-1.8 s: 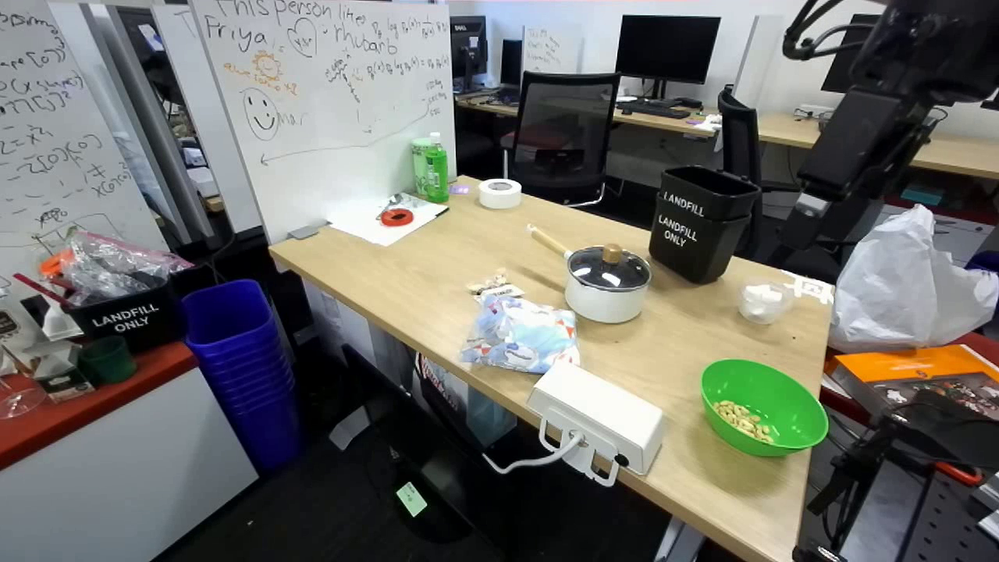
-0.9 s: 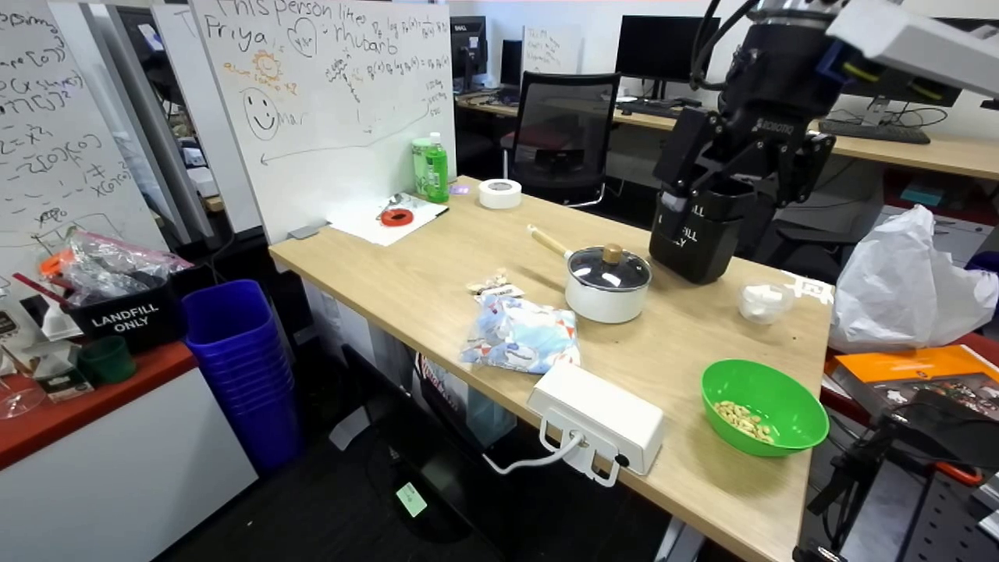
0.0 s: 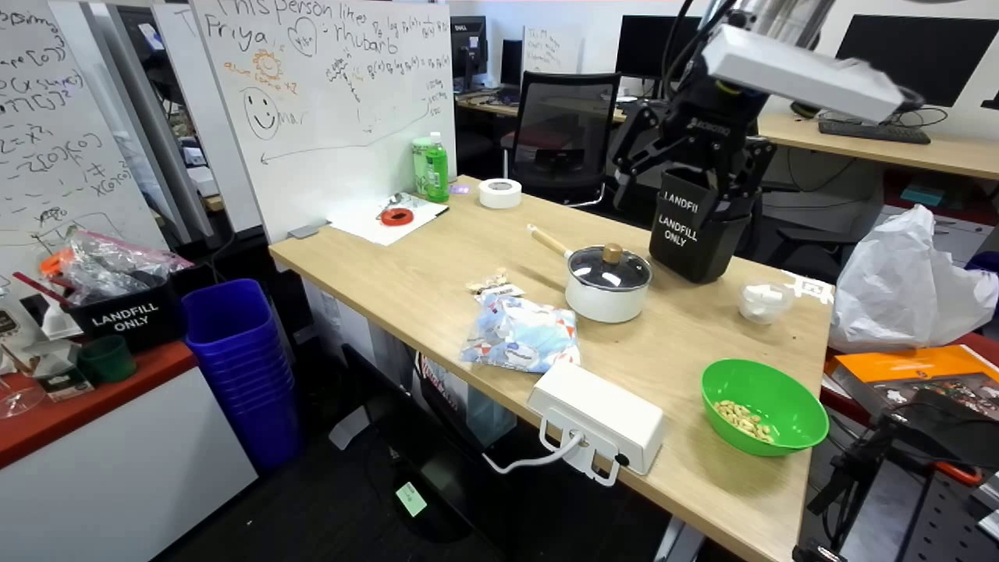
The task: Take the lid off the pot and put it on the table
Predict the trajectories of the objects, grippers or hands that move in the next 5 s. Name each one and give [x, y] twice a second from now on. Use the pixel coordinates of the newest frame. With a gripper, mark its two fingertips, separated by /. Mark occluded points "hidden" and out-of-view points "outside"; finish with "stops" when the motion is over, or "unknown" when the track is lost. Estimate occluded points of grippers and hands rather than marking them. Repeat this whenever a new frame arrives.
gripper: [693, 224]/[621, 206] [651, 235]/[591, 214] [648, 234]/[588, 212] [634, 232]/[585, 206] [626, 224]/[596, 197] [624, 224]/[594, 198] [618, 226]/[606, 202] [615, 229]/[611, 206] [619, 234]/[618, 212] [612, 261]/[624, 239] [614, 261]/[633, 243]

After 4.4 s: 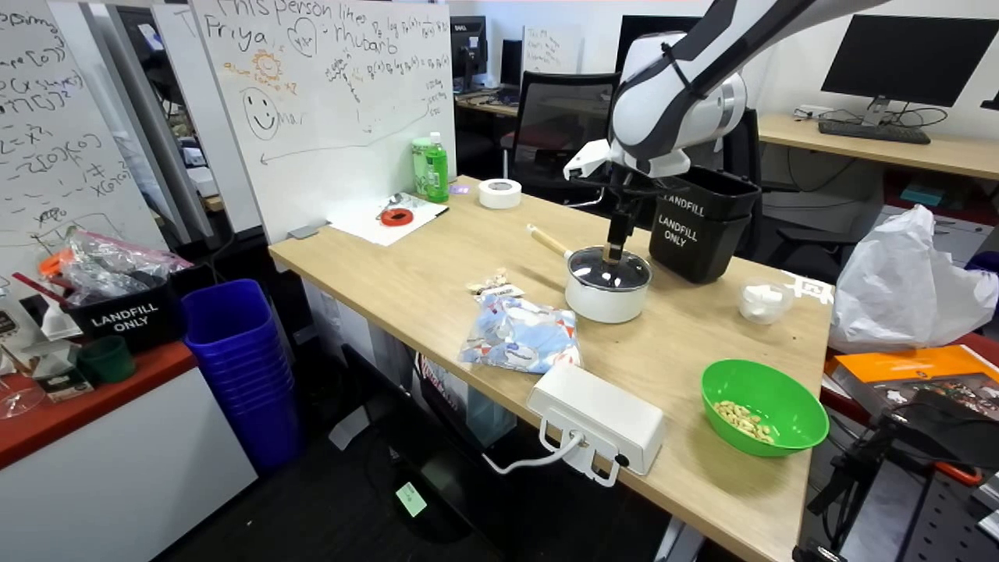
glass pot lid with wooden knob: [609, 267] [609, 267] [609, 267] [609, 267] [609, 267] [608, 268] [606, 261] [609, 248] [634, 239] [664, 260] [694, 281]
gripper: [616, 257]/[625, 235] [614, 261]/[632, 241] [607, 263]/[629, 248] [600, 257]/[626, 244] [599, 259]/[622, 249] [607, 257]/[619, 252] [605, 255]/[617, 250] [606, 233]/[618, 228] [635, 227]/[646, 222] [666, 248]/[676, 245] [698, 270]/[707, 265]

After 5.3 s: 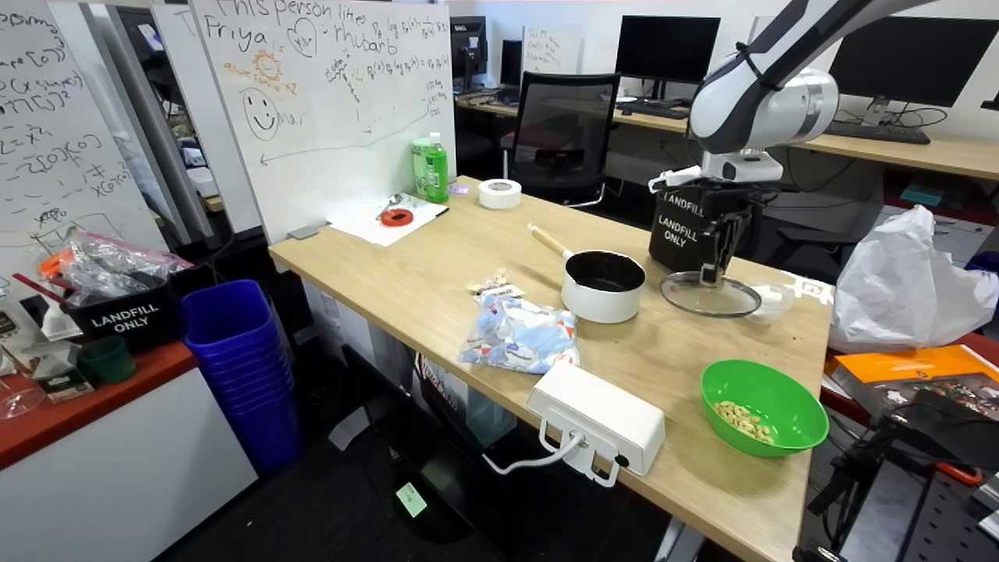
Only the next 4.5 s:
glass pot lid with wooden knob: [710, 292] [723, 295] [723, 295] [721, 300] [720, 324] [718, 338] [711, 351] stops
gripper: [710, 280]/[717, 273] [725, 284]/[726, 275] [728, 283]/[721, 274] [727, 284]/[721, 276] [726, 314]/[718, 305] [726, 324]/[715, 315] [727, 331]/[711, 321] [734, 328]/[706, 309] [747, 312]/[714, 295] [762, 312]/[723, 296]

